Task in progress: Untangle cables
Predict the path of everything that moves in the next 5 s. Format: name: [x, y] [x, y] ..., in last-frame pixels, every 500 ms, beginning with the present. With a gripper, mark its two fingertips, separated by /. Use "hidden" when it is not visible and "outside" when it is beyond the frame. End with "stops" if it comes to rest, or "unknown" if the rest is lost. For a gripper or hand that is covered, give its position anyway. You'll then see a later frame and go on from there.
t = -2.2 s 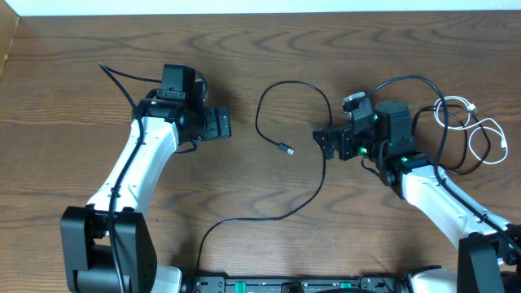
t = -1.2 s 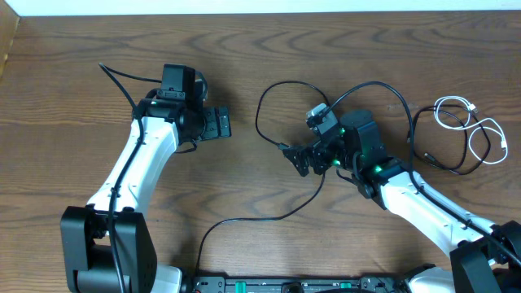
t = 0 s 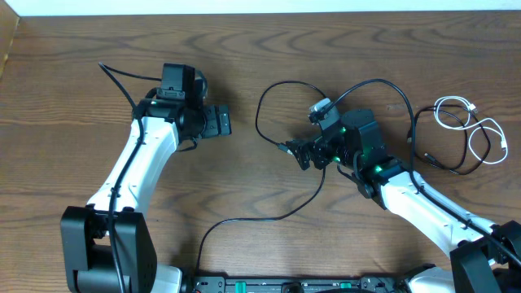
robot's left gripper: [192, 129]/[228, 122] [198, 143]/[233, 134] [200, 181]/[223, 172] [196, 210]/[197, 210] [187, 246]/[199, 232] [196, 249]/[204, 232] [207, 237]/[210, 228] [214, 234]/[215, 233] [215, 236]/[215, 234] [210, 246]/[210, 245] [211, 249]/[211, 248]

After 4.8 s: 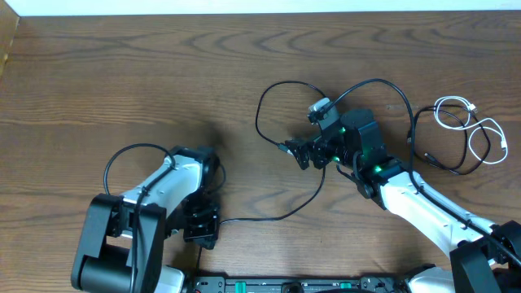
long black USB cable: [274, 167] [274, 167] [274, 167] [274, 167] [274, 167] [274, 167] [273, 166] [272, 166] [271, 165] [269, 163] [267, 159]
robot's left gripper: [210, 248]/[210, 247] [210, 249]/[210, 248] [210, 249]/[210, 248] [209, 251]/[209, 250] [207, 253]/[207, 252] [205, 256]/[205, 255] [201, 251]/[201, 250] [201, 250]/[201, 249] [201, 249]/[201, 248] [201, 246]/[201, 244] [192, 189]/[192, 187]

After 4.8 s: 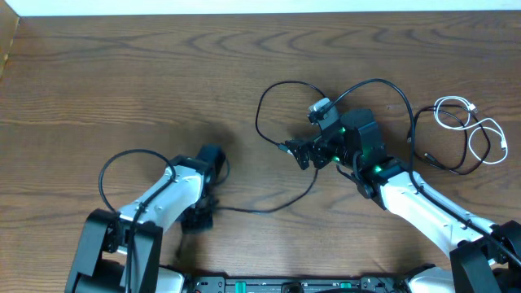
long black USB cable: [268, 162] [266, 155] [264, 147] [262, 142] [263, 142] [261, 139] [260, 139] [261, 141] [268, 148] [276, 153] [283, 156]
robot's left gripper: [196, 226]/[196, 225] [193, 173]/[195, 170] [216, 159]/[217, 157] [215, 159]/[222, 153] [205, 165]/[228, 148] [190, 153]/[207, 139] [187, 150]/[202, 135] [200, 135]/[201, 134] [212, 145]/[214, 144] [230, 152]/[231, 152] [241, 158]/[243, 158]
robot's right gripper: [287, 143]/[316, 123] [286, 143]/[316, 123] [286, 143]/[316, 123] [287, 143]/[316, 123] [297, 137]/[331, 120] [311, 128]/[348, 115] [308, 128]/[345, 114] [307, 129]/[343, 115] [299, 133]/[333, 117] [291, 136]/[323, 124] [298, 139]/[300, 138]

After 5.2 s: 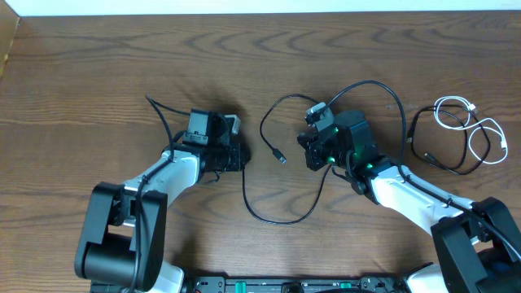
long black USB cable: [285, 157] [285, 157] [285, 157] [285, 157] [285, 157] [284, 158] [276, 161] [266, 169] [263, 170] [261, 172] [260, 174]
robot's left gripper: [239, 158]/[248, 157] [238, 157]/[250, 157] [238, 157]/[250, 157] [238, 157]/[250, 157] [238, 157]/[250, 157] [238, 157]/[250, 157] [238, 157]/[250, 157] [225, 152]/[238, 151] stops
robot's right gripper: [298, 139]/[298, 139] [278, 153]/[285, 148] [274, 155]/[281, 149] [274, 156]/[282, 150] [271, 160]/[283, 150] [269, 161]/[275, 157] [260, 168]/[260, 168] [243, 182]/[243, 182] [235, 188]/[235, 188] [229, 201]/[229, 201] [230, 205]/[232, 204]

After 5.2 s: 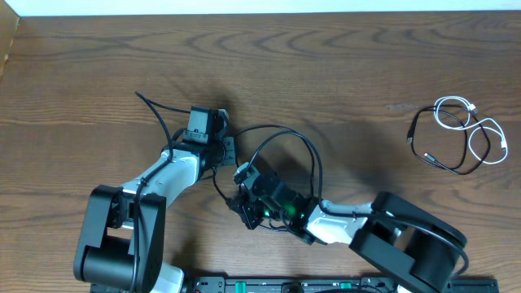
long black USB cable: [260, 175] [257, 177] [255, 179] [251, 180] [247, 180] [243, 181] stops
robot's left gripper: [222, 151]/[235, 150] [225, 151]/[226, 151] [223, 157]/[224, 157] [198, 154]/[227, 150] [164, 192]/[199, 178] [125, 209]/[160, 184] stops
robot's right gripper: [229, 205]/[233, 201] [222, 202]/[248, 184] [245, 173]/[273, 161] [261, 160]/[288, 150] [250, 168]/[272, 154] [233, 199]/[254, 176] [225, 209]/[244, 178] [237, 183]/[237, 183] [232, 192]/[240, 180] [232, 188]/[234, 185] [229, 193]/[229, 193]

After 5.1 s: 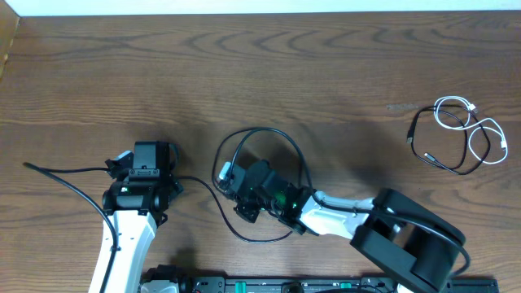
long black USB cable: [241, 182] [237, 186] [234, 190] [234, 190] [234, 191] [233, 193] [232, 194] [233, 194] [239, 186] [249, 168] [256, 159]
robot's right gripper: [225, 195]/[225, 195] [216, 210]/[216, 210] [216, 214]/[216, 214] [214, 219]/[214, 219] [213, 220]/[216, 215] [213, 223]/[221, 209] [204, 237]/[217, 209] [205, 229]/[214, 210] [217, 207]/[217, 207] [237, 180]/[237, 180] [247, 170]/[247, 170]

